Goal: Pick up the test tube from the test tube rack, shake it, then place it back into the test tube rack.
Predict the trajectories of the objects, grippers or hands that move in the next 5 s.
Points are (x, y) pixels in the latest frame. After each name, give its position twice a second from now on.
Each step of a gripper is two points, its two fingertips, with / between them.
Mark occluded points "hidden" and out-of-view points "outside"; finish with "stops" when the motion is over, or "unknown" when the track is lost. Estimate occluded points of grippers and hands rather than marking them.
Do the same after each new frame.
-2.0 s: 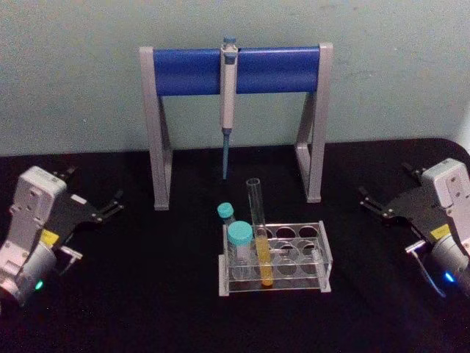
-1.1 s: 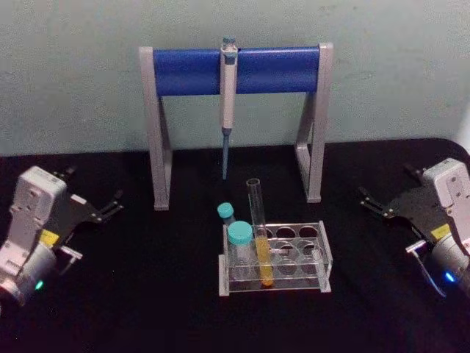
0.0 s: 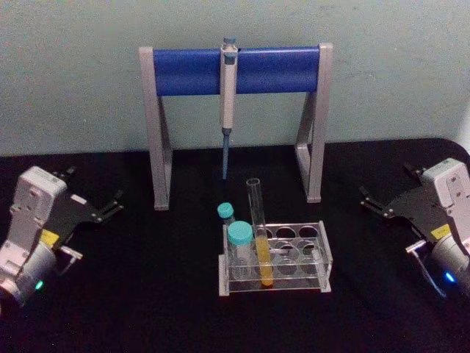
robot's right gripper: (364, 189)/(407, 165) (364, 189)/(407, 165) (360, 189)/(403, 166) (324, 200)/(364, 176) (278, 228)/(312, 199) (256, 229)/(287, 198) (245, 225)/(275, 193) (242, 225)/(272, 194) (244, 223)/(270, 195) (251, 215)/(264, 202) (255, 212)/(262, 205)

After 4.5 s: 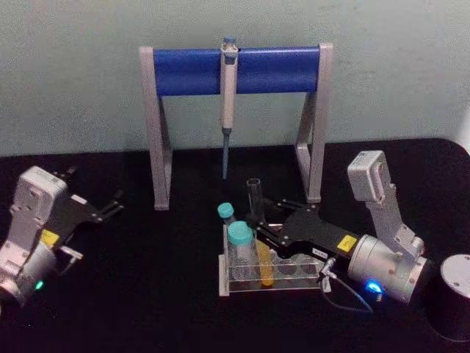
glass test tube with orange liquid: (260, 232) (260, 229) (260, 225) (262, 217) (270, 189) (278, 170) (287, 164) (295, 157) (297, 169) (268, 170) (276, 156)
robot's right gripper: (251, 215)/(264, 202) (255, 212)/(262, 205) (255, 212)/(262, 205) (258, 200)/(265, 193) (264, 177)/(272, 169) (280, 144)/(289, 136) (282, 138)/(290, 131) (291, 137)/(300, 129) (298, 156)/(307, 148) (265, 151)/(273, 143) (275, 139)/(283, 131)

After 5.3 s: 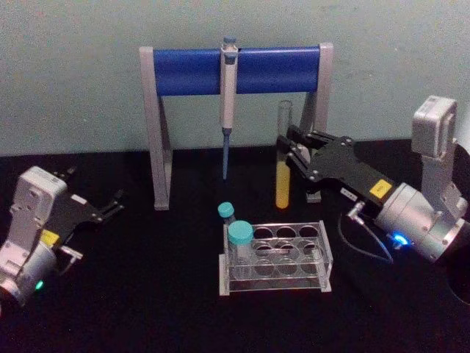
glass test tube with orange liquid: (283, 154) (303, 166) (295, 159) (287, 151) (282, 146) (305, 149) (288, 169) (286, 154) (285, 142) (285, 143) (281, 154)
robot's right gripper: (283, 137)/(292, 129) (302, 149)/(311, 141) (267, 149)/(275, 141) (276, 130)/(284, 123) (282, 128)/(291, 121) (305, 132)/(314, 125) (290, 151)/(299, 144) (275, 132)/(283, 125) (286, 124)/(295, 117) (286, 125)/(295, 118) (282, 133)/(291, 126)

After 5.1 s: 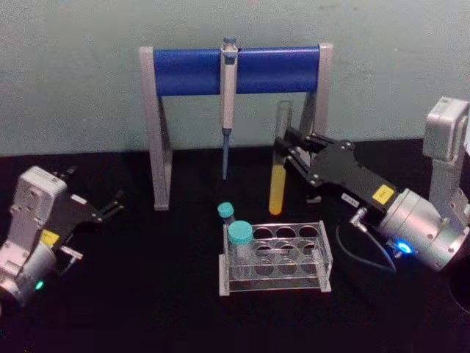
glass test tube with orange liquid: (280, 157) (275, 182) (272, 198) (270, 202) (267, 208) (265, 218) (265, 227) (264, 232) stops
robot's right gripper: (281, 139)/(290, 131) (276, 165)/(284, 157) (273, 178)/(281, 171) (270, 183)/(277, 176) (266, 188)/(274, 181) (264, 198)/(271, 191) (264, 208)/(272, 201) (262, 214)/(270, 208) (261, 215)/(271, 206) (253, 220)/(277, 199) (250, 224)/(282, 197)

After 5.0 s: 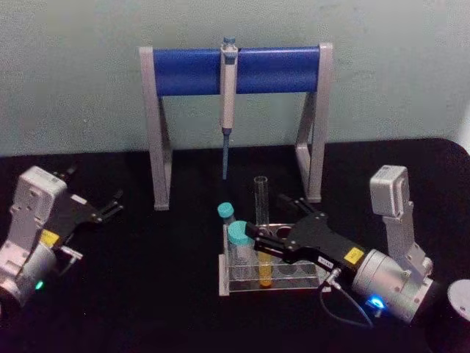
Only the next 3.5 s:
robot's right gripper: (250, 224)/(282, 197) (252, 185)/(286, 153) (299, 133)/(342, 105) (341, 148)/(390, 131) (340, 190)/(385, 179) (336, 218)/(379, 207) (334, 223)/(378, 213) (334, 223)/(377, 213)

